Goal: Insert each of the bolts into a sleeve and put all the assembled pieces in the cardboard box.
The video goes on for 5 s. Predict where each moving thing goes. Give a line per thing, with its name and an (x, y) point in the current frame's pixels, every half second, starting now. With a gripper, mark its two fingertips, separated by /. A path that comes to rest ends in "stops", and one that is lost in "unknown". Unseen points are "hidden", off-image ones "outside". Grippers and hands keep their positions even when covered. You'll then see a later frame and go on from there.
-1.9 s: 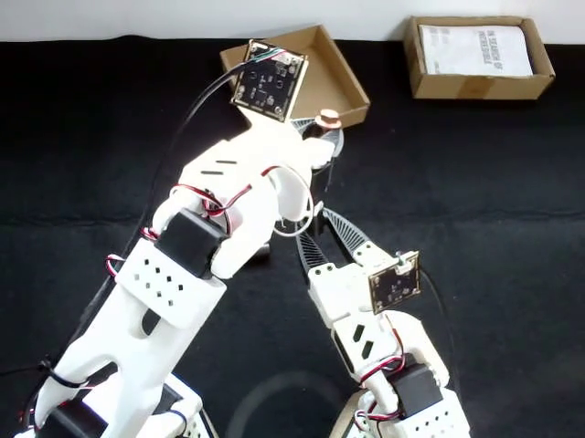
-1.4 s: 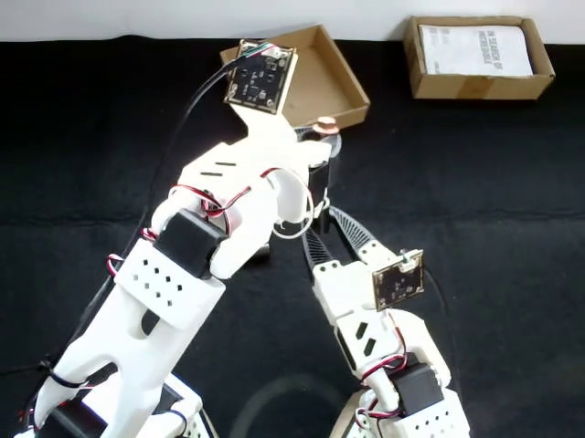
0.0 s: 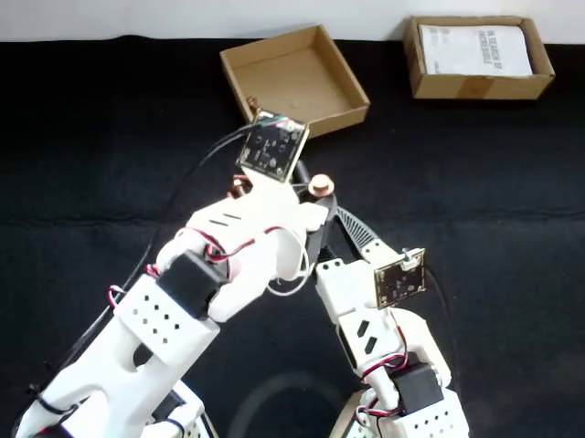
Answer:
copper bolt: (321, 202) (330, 214) (368, 164) (391, 84) (393, 7) (319, 58) (309, 74) hidden hidden hidden (307, 84)
black sleeve: hidden (330, 217) (368, 169) (391, 87) (393, 9) hidden (301, 83) hidden hidden hidden (305, 74)
left gripper: (313, 186)/(333, 194) (271, 197)/(315, 210) (191, 215)/(211, 221) (116, 222)/(123, 225) (68, 228)/(76, 229) (56, 247)/(65, 247) (55, 257)/(63, 257) (58, 260)/(66, 259) stops
right gripper: (313, 216)/(336, 207) (316, 213)/(343, 205) (352, 160)/(382, 158) (375, 77)/(406, 78) (351, 10)/(372, 5) (319, 47)/(327, 35) (307, 81)/(311, 66) (300, 95)/(311, 82) (298, 102)/(319, 92) (295, 119)/(324, 110) (286, 165)/(314, 157)

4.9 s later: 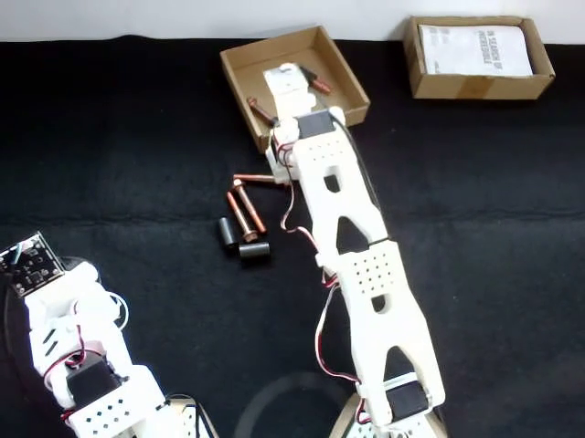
copper bolt: (312, 79) (289, 102) (286, 113) stops
black sleeve: (305, 74) hidden (284, 112) (284, 112) (284, 112) (284, 112) (284, 112) (284, 112) hidden hidden hidden
black sleeve: hidden hidden hidden hidden hidden hidden (418, 151) (481, 240) hidden hidden hidden
left gripper: (60, 258)/(69, 258) (60, 258)/(69, 258) (60, 258)/(69, 258) (61, 259)/(69, 259) (66, 259)/(74, 259) (87, 261)/(95, 261) (104, 277)/(112, 277) (126, 271)/(136, 271) (172, 231)/(181, 237) (223, 183)/(230, 197) (242, 175)/(246, 193)
right gripper: (285, 163)/(314, 154) (287, 173)/(315, 166) (294, 179)/(312, 173) (294, 178)/(312, 172) (305, 159)/(324, 154) (357, 110)/(380, 107) (389, 149)/(424, 145) (459, 238)/(495, 241) (523, 270)/(543, 281) (583, 286)/(583, 303) (583, 292)/(583, 309)

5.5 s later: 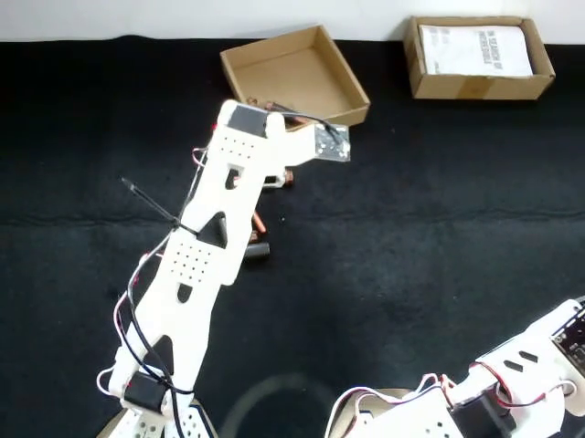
copper bolt: (264, 177) hidden hidden hidden hidden (265, 141) (297, 117) (350, 131) (358, 149) (356, 162) (349, 169)
black sleeve: hidden hidden (566, 271) (513, 245) (426, 202) (355, 213) (340, 219) (340, 219) (341, 220) (353, 215) (354, 214)
left gripper: (261, 167)/(261, 189) (269, 172)/(269, 187) (275, 149)/(275, 160) (247, 137)/(254, 148) (200, 144)/(214, 155) (243, 131)/(263, 138) (288, 94)/(311, 102) (344, 106)/(367, 117) (352, 125)/(375, 137) (350, 137)/(372, 150) (341, 147)/(364, 160)
right gripper: (582, 299)/(583, 316) (581, 299)/(583, 315) (560, 279)/(579, 293) (495, 241)/(524, 251) (409, 199)/(437, 204) (339, 213)/(366, 211) (324, 220)/(351, 216) (324, 221)/(352, 216) (324, 222)/(353, 218) (336, 218)/(364, 212) (338, 217)/(365, 210)

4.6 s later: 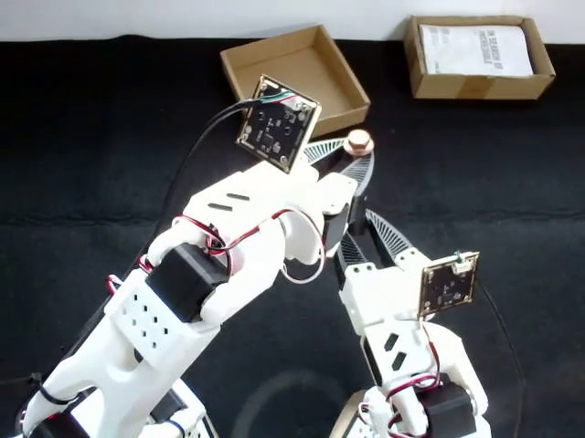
copper bolt: (356, 164) (347, 170) (348, 180) (352, 212) (354, 241) (344, 220) (355, 225) (362, 231) (369, 215) (364, 147) (346, 68)
black sleeve: (356, 214) (354, 214) (354, 216) (354, 216) hidden (345, 220) (356, 228) (362, 232) (370, 218) (365, 149) (346, 69)
left gripper: (349, 139)/(372, 152) (339, 149)/(362, 162) (341, 160)/(362, 168) (347, 191)/(368, 197) (350, 220)/(372, 228) (339, 200)/(362, 210) (329, 196)/(366, 225) (319, 180)/(342, 200) (240, 176)/(250, 181) (152, 198)/(160, 200) (127, 227)/(136, 228)
right gripper: (339, 216)/(367, 210) (337, 217)/(365, 210) (338, 219)/(366, 212) (340, 223)/(369, 216) (340, 223)/(368, 216) (332, 216)/(359, 208) (339, 200)/(354, 197) (344, 194)/(354, 192) (352, 177)/(363, 174) (348, 114)/(360, 110) (326, 32)/(339, 30)

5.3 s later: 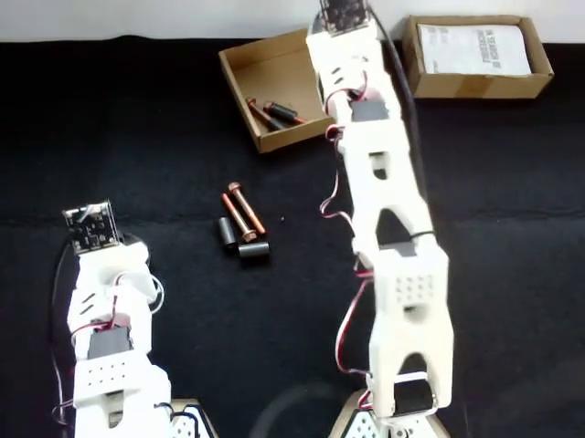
left gripper: (122, 235)/(131, 235) (109, 240)/(117, 241) (112, 245)/(120, 245) stops
right gripper: (321, 14)/(334, 11) (306, 60)/(319, 58) (292, 62)/(320, 59) (295, 79)/(323, 76) (242, 181)/(268, 172) (238, 248)/(256, 232) (254, 264)/(260, 241) (254, 262)/(256, 238) (247, 258)/(250, 239) (240, 249)/(242, 232) (243, 194)/(248, 178)

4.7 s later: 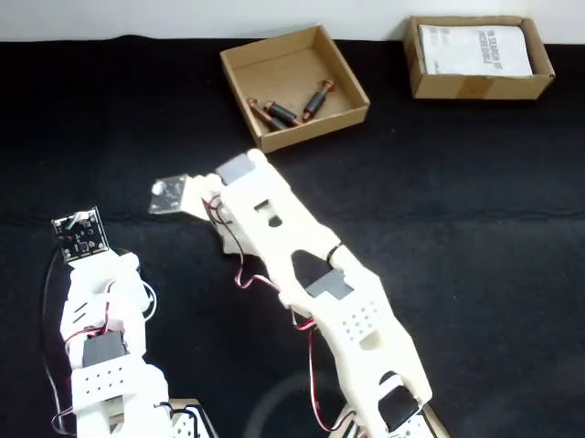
black sleeve: hidden hidden hidden (401, 237) (469, 276) hidden hidden hidden hidden hidden hidden
copper bolt: hidden (248, 208) (248, 208) (248, 208) (248, 208) (248, 208) (248, 208) (248, 208) (251, 205) (242, 209) (232, 212)
copper bolt: hidden (235, 213) (235, 213) (235, 213) (235, 213) (235, 213) (235, 213) (235, 213) (235, 213) (226, 217) (217, 221)
left gripper: (112, 248)/(120, 249) (113, 252)/(122, 252) (128, 255)/(137, 256) (170, 212)/(182, 213) (222, 193)/(239, 190) (234, 201)/(261, 194) (239, 206)/(272, 195) (232, 204)/(264, 196) (242, 208)/(255, 201) (235, 208)/(253, 201) (227, 209)/(251, 201)
right gripper: (237, 244)/(239, 227) (259, 168)/(267, 152) (329, 153)/(346, 136) (390, 250)/(415, 234) (456, 283)/(484, 279) (467, 291)/(495, 289) (473, 296)/(501, 296) (473, 293)/(501, 293) (473, 293)/(501, 293) (472, 289)/(499, 289) (470, 285)/(497, 285)

